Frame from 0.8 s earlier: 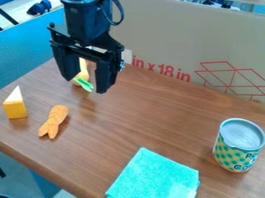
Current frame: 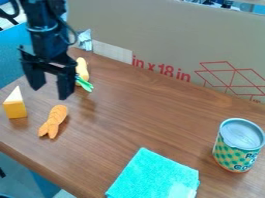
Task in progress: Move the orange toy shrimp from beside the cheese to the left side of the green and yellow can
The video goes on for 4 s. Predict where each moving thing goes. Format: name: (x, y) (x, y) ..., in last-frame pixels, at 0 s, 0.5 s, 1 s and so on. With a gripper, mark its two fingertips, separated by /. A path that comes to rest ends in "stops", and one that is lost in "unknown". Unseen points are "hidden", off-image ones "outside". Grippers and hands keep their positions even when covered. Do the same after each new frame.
orange toy shrimp: (54, 121) (54, 121) (57, 120) (66, 117) (75, 114) (118, 121) (161, 128) (178, 132) (180, 133)
black robot gripper: (38, 88)/(65, 98) (39, 104)/(65, 111) (44, 113)/(68, 119) (57, 115)/(77, 120) (70, 116)/(85, 121) (111, 123)/(127, 129) (152, 130)/(168, 137) (163, 125)/(183, 131) (153, 112)/(181, 116)

